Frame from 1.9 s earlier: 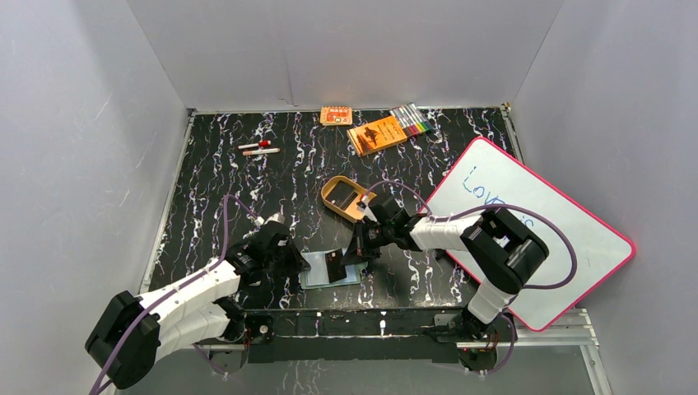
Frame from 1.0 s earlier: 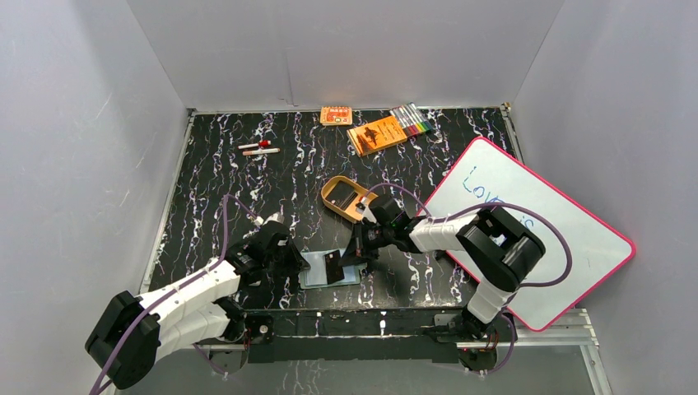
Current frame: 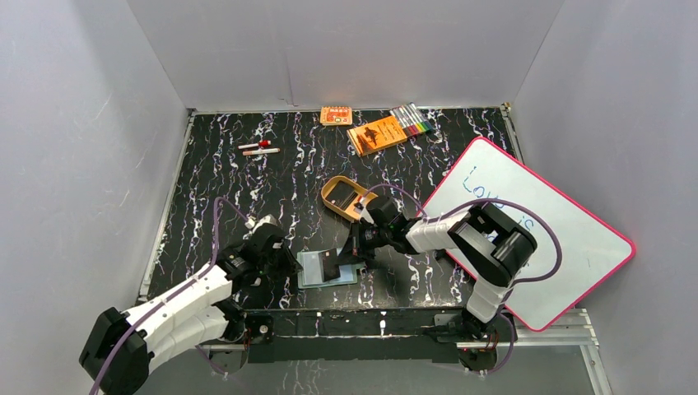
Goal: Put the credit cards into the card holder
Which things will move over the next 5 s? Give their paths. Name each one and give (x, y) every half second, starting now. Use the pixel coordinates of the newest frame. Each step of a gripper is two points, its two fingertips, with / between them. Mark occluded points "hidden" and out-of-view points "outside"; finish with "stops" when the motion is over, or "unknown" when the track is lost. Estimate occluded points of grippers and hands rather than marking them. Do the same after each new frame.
robot's right gripper: (336, 262)/(336, 262) (334, 264)/(334, 264) (330, 265)/(330, 265) (327, 263)/(327, 263) (324, 265)/(327, 266) (324, 261)/(331, 264) (334, 234)/(349, 233) (352, 262)/(371, 257) (362, 267)/(370, 265) (366, 262)/(366, 262) (352, 249)/(352, 249)

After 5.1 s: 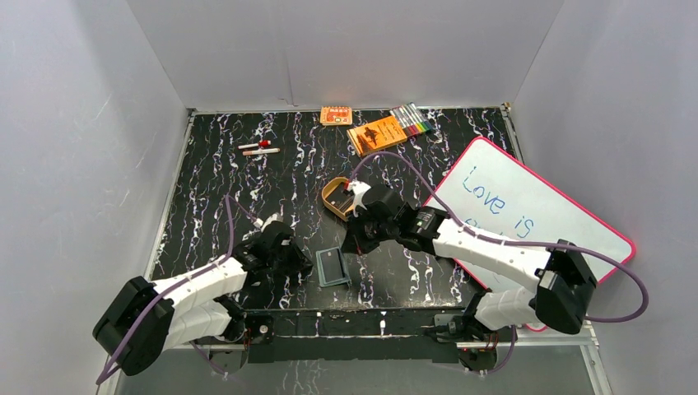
robot's left gripper: (309, 263)/(310, 262) (310, 263)/(312, 262) (305, 264)/(306, 264) (292, 256)/(294, 255) (288, 251)/(289, 250) (291, 255)/(293, 254) (308, 247)/(309, 246) (320, 259)/(321, 258) (317, 260)/(318, 259) stops
robot's right gripper: (343, 249)/(343, 249) (324, 258)/(324, 258) (316, 273)/(321, 270) (312, 279)/(323, 272) (329, 257)/(334, 252) (336, 277)/(338, 276) (329, 276)/(331, 274) (326, 277)/(332, 273) (336, 267)/(352, 263) (333, 268)/(347, 268) (332, 269)/(346, 271)

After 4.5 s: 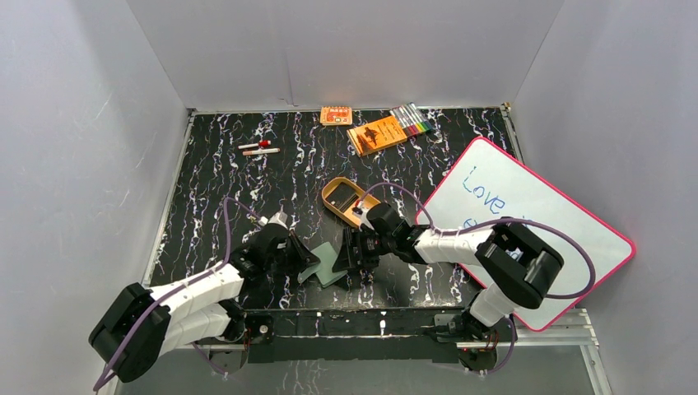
green card holder: (327, 265) (325, 265) (324, 265) (322, 265) (320, 219) (332, 151) (326, 156) (324, 159) (318, 177) (311, 204) (321, 230)
robot's left gripper: (316, 260)/(317, 259) (313, 262)/(314, 261) (313, 262)/(314, 261) (311, 262)/(313, 261) (284, 219)/(302, 206) (267, 165)/(285, 148) (300, 180)/(318, 166) (310, 179)/(320, 170) (313, 172)/(316, 170) (294, 205)/(298, 207) (308, 232)/(309, 238)
robot's right gripper: (333, 268)/(347, 268) (332, 269)/(345, 271) (325, 271)/(336, 272) (326, 273)/(328, 273) (327, 227)/(330, 225) (342, 158)/(344, 155) (341, 156)/(342, 154) (335, 162)/(336, 160) (325, 177)/(331, 161) (341, 232)/(355, 193) (350, 265)/(343, 231)

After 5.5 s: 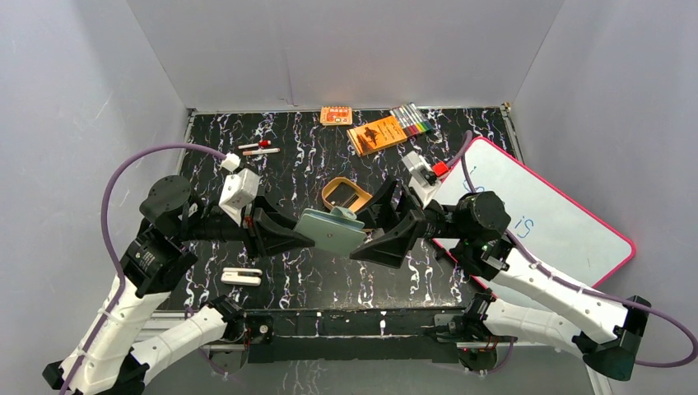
green card holder: (329, 232) (327, 227) (332, 203) (336, 177) (332, 173) (326, 176) (320, 193) (318, 213) (320, 222) stops
robot's left gripper: (316, 233)/(316, 240) (317, 228)/(316, 240) (320, 205)/(323, 234) (326, 173)/(323, 190) (332, 176)/(332, 180) (325, 179)/(325, 180) (318, 196)/(320, 197) (317, 216)/(320, 217) (318, 225)/(320, 228) stops
robot's right gripper: (349, 251)/(340, 224) (338, 235)/(337, 230) (342, 214)/(341, 209) (343, 189)/(343, 186) (339, 184)/(339, 181) (338, 199)/(344, 182) (380, 202)/(402, 186) (351, 209)/(363, 198) (353, 209)/(359, 201) (351, 212)/(356, 206) (354, 213)/(355, 211)

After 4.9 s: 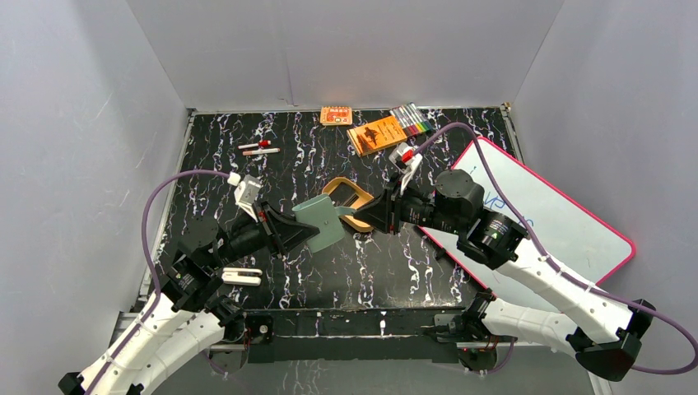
robot's right gripper: (354, 213)/(356, 211) (354, 213)/(354, 213) (347, 211)/(347, 211) (340, 213)/(340, 213) (337, 213)/(337, 213) (333, 211)/(333, 211) (330, 211)/(330, 211) stops

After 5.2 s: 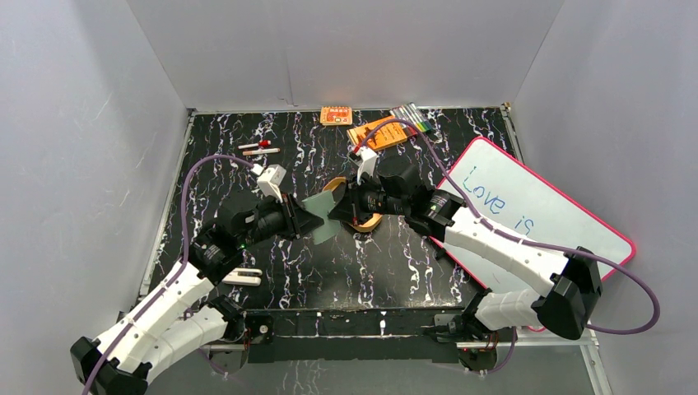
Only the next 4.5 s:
robot's left gripper: (322, 220)/(324, 221) (322, 220)/(325, 220) (322, 219)/(325, 219) (320, 220)/(322, 221) (313, 230)/(315, 232) (321, 230)/(321, 233) (323, 229)/(323, 232) (322, 224)/(321, 240) (323, 229)/(319, 249) (329, 228)/(328, 233)
robot's right gripper: (329, 215)/(329, 215) (328, 215)/(328, 215) (326, 214)/(326, 214) (317, 226)/(326, 217) (360, 235)/(367, 215) (343, 249)/(344, 229) (334, 243)/(333, 234) (323, 248)/(323, 244) (326, 241)/(327, 236) (330, 234)/(331, 229)

